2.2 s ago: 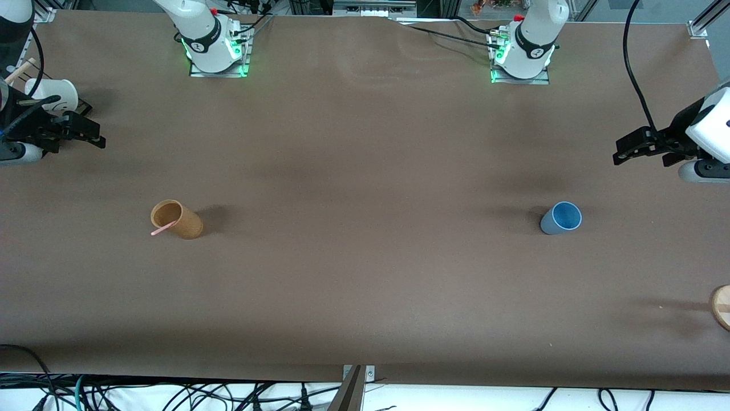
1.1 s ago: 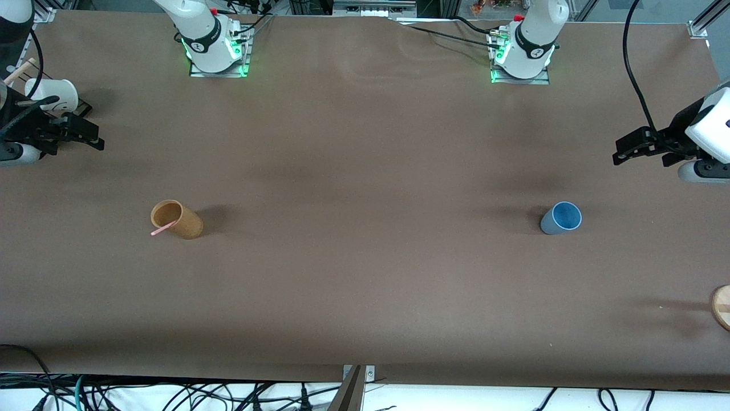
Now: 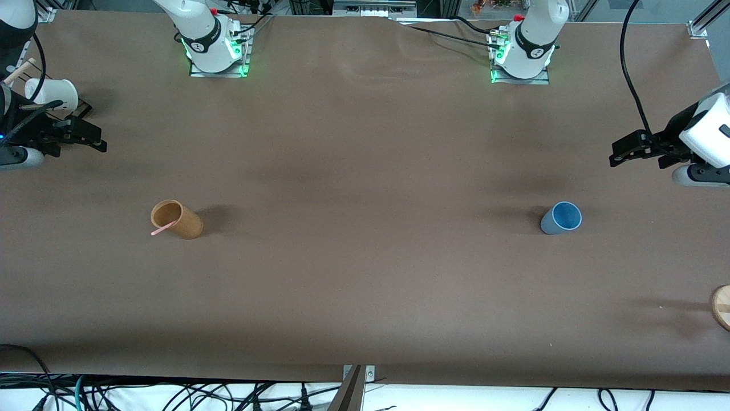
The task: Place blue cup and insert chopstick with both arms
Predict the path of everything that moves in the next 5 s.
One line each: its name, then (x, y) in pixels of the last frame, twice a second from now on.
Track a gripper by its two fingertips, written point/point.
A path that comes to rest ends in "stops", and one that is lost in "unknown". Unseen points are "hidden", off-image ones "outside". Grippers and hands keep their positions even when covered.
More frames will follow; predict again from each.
blue cup: (561, 218) (561, 218) (561, 218) (561, 218) (561, 218) (561, 218) (562, 219) (563, 220) (542, 222) (473, 215) (417, 208)
robot's left gripper: (612, 162)/(658, 164) (614, 178)/(655, 182) (604, 198)/(640, 203) (580, 205)/(614, 210) (573, 212)/(605, 216) (568, 217)/(599, 222) (571, 220)/(586, 222) (578, 222)/(580, 223) (568, 225)/(570, 225) (487, 217)/(489, 217) (407, 207)/(409, 207)

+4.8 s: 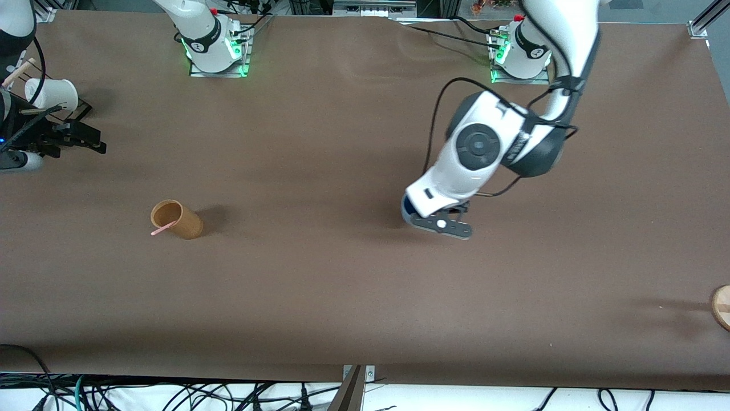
blue cup: (417, 208) hidden hidden hidden hidden (336, 203) stops
robot's left gripper: (429, 209)/(431, 210) (377, 203)/(379, 203) (353, 202)/(354, 202) (348, 203)/(352, 203) (339, 203)/(362, 203) (350, 211)/(387, 210) (423, 234)/(462, 227) (524, 229)/(566, 225) (605, 201)/(648, 197) (630, 169)/(673, 165) (628, 147)/(673, 147)
robot's right gripper: (61, 153)/(103, 149) (61, 153)/(102, 149) (61, 153)/(102, 149) (61, 153)/(102, 149) (61, 153)/(102, 149) (61, 153)/(103, 150) (61, 154)/(103, 150) (61, 156)/(103, 152) (101, 195)/(138, 191) (124, 212)/(159, 207) (139, 219)/(170, 215)

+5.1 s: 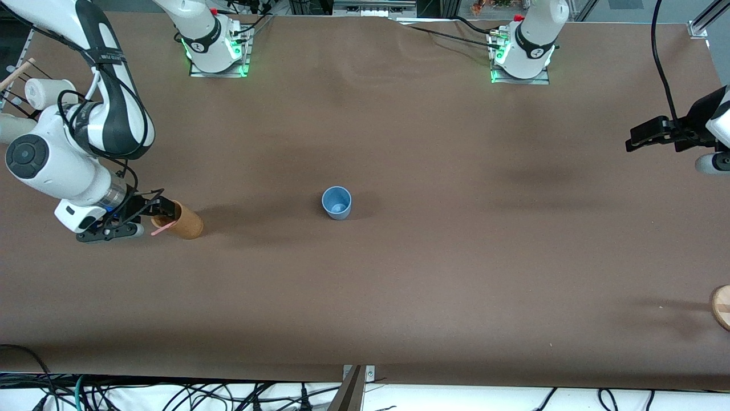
pink chopstick: (170, 226) (170, 226) (170, 226) (166, 224) (164, 214) (200, 197) (256, 200) (312, 203) (333, 206) stops
robot's right gripper: (140, 220)/(171, 216) (151, 227)/(175, 223) (160, 228)/(172, 226) (162, 229)/(165, 229) (143, 216)/(146, 215) (209, 192)/(212, 192) (288, 189)/(291, 190) (309, 199)/(312, 200) (322, 199)/(328, 200) (301, 199)/(332, 205) (227, 198)/(266, 202)

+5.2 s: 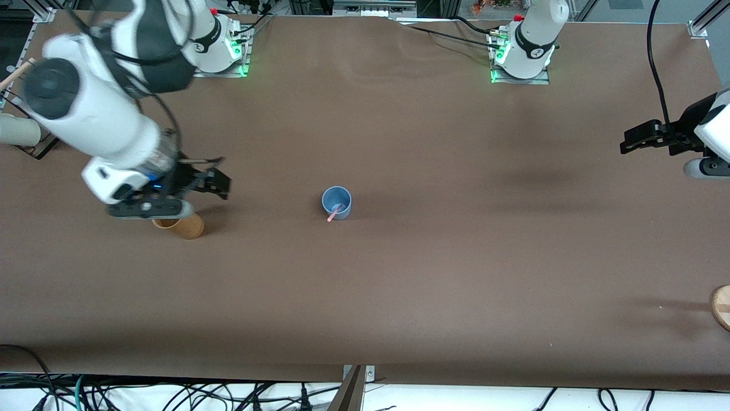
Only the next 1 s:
robot's right gripper: (182, 195)/(223, 194) (84, 165)/(127, 159) (80, 148)/(123, 142)

